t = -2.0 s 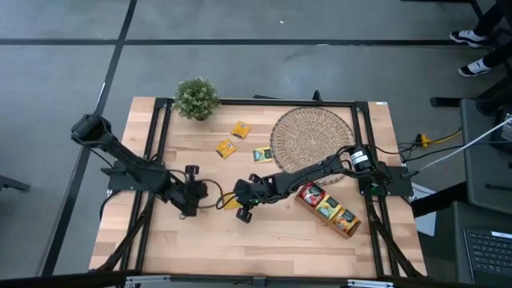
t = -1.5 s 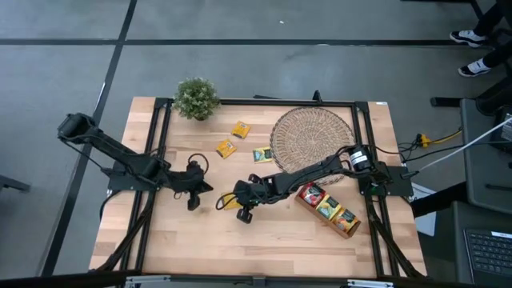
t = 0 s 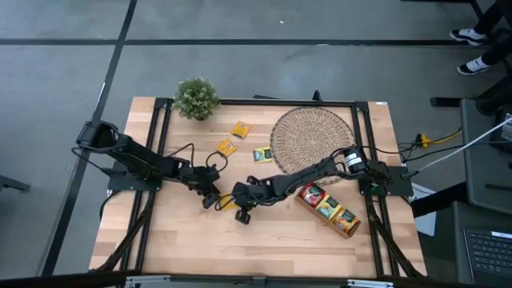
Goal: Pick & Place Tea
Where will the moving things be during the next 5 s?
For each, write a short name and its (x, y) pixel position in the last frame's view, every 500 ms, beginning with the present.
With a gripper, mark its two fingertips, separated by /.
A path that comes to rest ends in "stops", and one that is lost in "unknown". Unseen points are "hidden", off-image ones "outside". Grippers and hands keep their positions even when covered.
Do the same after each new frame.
yellow tea packet: (230, 202) (228, 202) (227, 201) (226, 198) (225, 196) (219, 188) (217, 182) (217, 179) stops
robot's left gripper: (220, 195)/(222, 200) (221, 197)/(221, 199) (220, 200)/(220, 200) (222, 199)/(222, 199) (218, 192)/(217, 192) (213, 185)/(213, 185) (210, 180)/(210, 180) (210, 178)/(210, 178) stops
robot's right gripper: (237, 203)/(237, 203) (237, 200)/(237, 200) (236, 209)/(237, 208) (235, 221)/(235, 218) (232, 222)/(232, 219) (223, 202)/(224, 200) (224, 185)/(225, 183) stops

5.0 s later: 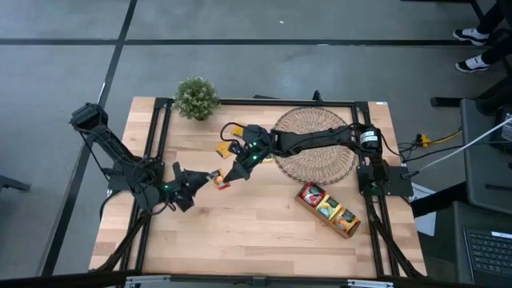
yellow tea packet: (220, 179) (235, 180) (254, 169) (254, 154) (247, 153) (248, 152) (247, 155) (244, 160) (246, 163) (258, 169) hidden
robot's left gripper: (209, 175)/(210, 179) (215, 166)/(218, 175) (229, 165)/(230, 173) (234, 149)/(234, 155) (242, 146)/(242, 153) (243, 143)/(243, 145) (241, 154)/(241, 154) (240, 157)/(240, 157) (240, 159)/(240, 160) stops
robot's right gripper: (224, 181)/(224, 181) (237, 191)/(237, 191) (259, 170)/(259, 169) (260, 155)/(260, 154) (253, 152)/(253, 152) (254, 150)/(254, 150) (250, 159)/(253, 153) (246, 162)/(249, 155) (248, 161)/(249, 161) (270, 177)/(270, 177) (316, 198)/(316, 198)

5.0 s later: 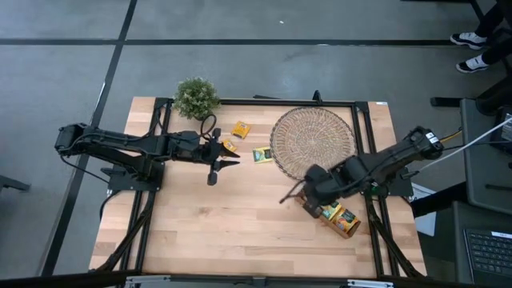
yellow tea packet: hidden (328, 208) (342, 217) (344, 216) (345, 216) (346, 219) hidden hidden (345, 220) stops
robot's left gripper: (240, 158)/(239, 163) (240, 158)/(240, 162) (240, 158)/(240, 162) (241, 157)/(240, 162) (241, 155)/(241, 159) (241, 155)/(241, 159) (241, 154)/(241, 159) (243, 156)/(243, 161) (246, 155)/(246, 160) (244, 147)/(245, 148) (238, 146)/(238, 146)
robot's right gripper: (316, 198)/(316, 198) (340, 210)/(340, 210) (353, 218)/(353, 218) (353, 208)/(353, 208) (354, 212)/(355, 212) (353, 213)/(357, 212) (339, 210)/(348, 208) (288, 191)/(295, 184) (269, 174)/(275, 168) (263, 159)/(263, 158) (261, 154)/(261, 154)

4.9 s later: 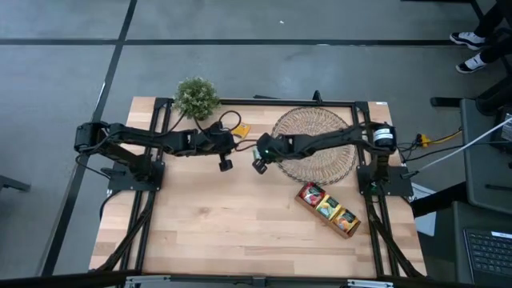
green and yellow tea packet: (262, 154) (261, 155) (245, 193) (245, 196) (247, 195) (249, 193) (250, 190) (250, 190) (251, 191) (261, 190) (299, 192)
robot's left gripper: (238, 146)/(238, 146) (237, 147)/(237, 148) (235, 162)/(235, 162) (233, 189)/(233, 189) (236, 194)/(236, 194) (235, 191)/(235, 191) (241, 191)/(241, 191) (241, 190)/(241, 190) (240, 191)/(240, 191) (235, 187)/(235, 189) (234, 183)/(234, 185)
robot's right gripper: (260, 155)/(261, 155) (262, 157)/(262, 157) (241, 189)/(241, 188) (244, 197)/(244, 197) (256, 203)/(257, 203) (257, 196)/(261, 192) (257, 195)/(263, 190) (257, 194)/(259, 192) (258, 195)/(258, 194) (267, 192)/(268, 192) (303, 198)/(303, 198)

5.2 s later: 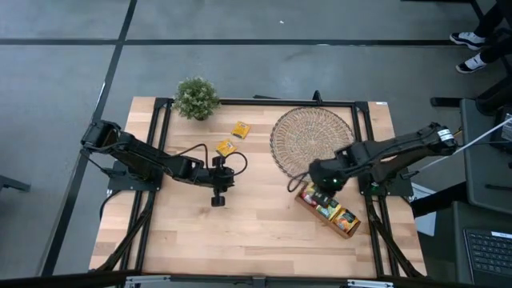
green and yellow tea packet: (314, 193) (325, 202) (327, 207) stops
yellow tea packet: (241, 130) (241, 130) (241, 130) (241, 130) (241, 130) (241, 130) (241, 130) (241, 130) (241, 130) (242, 130) (248, 163)
robot's left gripper: (234, 183)/(234, 185) (235, 183)/(235, 185) (236, 183)/(236, 185) (236, 183)/(236, 185) (236, 183)/(236, 185) (237, 180)/(237, 183) (235, 159)/(235, 161) (239, 136)/(239, 136) (243, 130)/(243, 130) (241, 139)/(241, 139) (243, 168)/(243, 168)
robot's right gripper: (321, 195)/(322, 195) (336, 206)/(336, 206) (337, 208)/(337, 208) (336, 208)/(339, 206) (337, 208)/(342, 204) (338, 192)/(344, 189) (291, 175)/(295, 171) (271, 170)/(275, 166) (268, 184)/(272, 179) (269, 186)/(272, 181) (270, 190)/(272, 185)

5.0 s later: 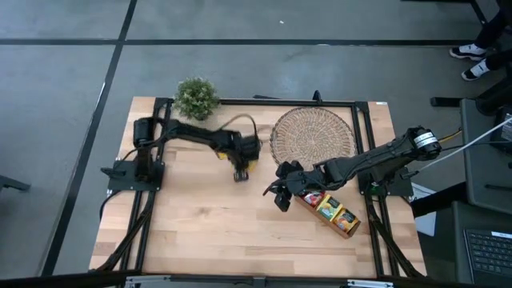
yellow tea packet: (248, 163) (238, 213) (236, 215) (236, 216) (236, 216) (236, 216) (237, 217) (238, 218) (238, 217) (235, 217) (230, 217)
robot's left gripper: (243, 168)/(243, 168) (234, 214)/(234, 214) (230, 213)/(230, 213) (222, 214)/(221, 214) (220, 214)/(220, 214) (220, 215)/(220, 215) (222, 211)/(222, 212) (225, 213)/(227, 219) (229, 216)/(231, 221) (229, 220)/(229, 220) (221, 217)/(221, 217)
robot's right gripper: (270, 190)/(272, 185) (272, 200)/(274, 194) (265, 204)/(266, 199) (255, 218)/(256, 213) (243, 222)/(244, 219) (241, 219)/(242, 219) (246, 215)/(246, 215) (245, 214)/(245, 214) (243, 212)/(243, 212) (241, 216)/(241, 215) (236, 225)/(237, 221)

